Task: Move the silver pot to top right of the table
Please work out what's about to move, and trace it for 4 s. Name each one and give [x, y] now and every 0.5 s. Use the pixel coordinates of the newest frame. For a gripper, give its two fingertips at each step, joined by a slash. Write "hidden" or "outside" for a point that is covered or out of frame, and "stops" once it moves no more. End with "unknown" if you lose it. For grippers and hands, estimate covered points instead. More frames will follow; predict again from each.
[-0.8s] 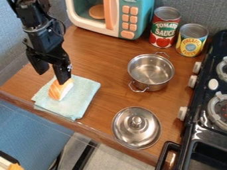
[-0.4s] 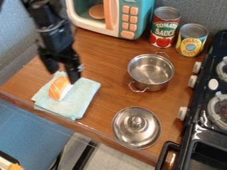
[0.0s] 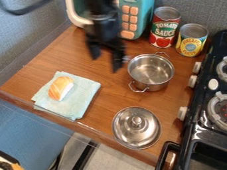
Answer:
silver pot: [151, 72] [151, 72] [151, 72] [153, 71] [152, 61] [106, 51] [77, 46] [72, 47] [67, 49]
black robot gripper: [95, 59]/[116, 72] [134, 65]/[155, 80] [160, 76]/[178, 91] [165, 81]/[174, 91] [166, 72]/[170, 76] [119, 60]/[123, 63] [89, 51]/[94, 54] [81, 47]/[91, 51] [74, 43]/[88, 48]

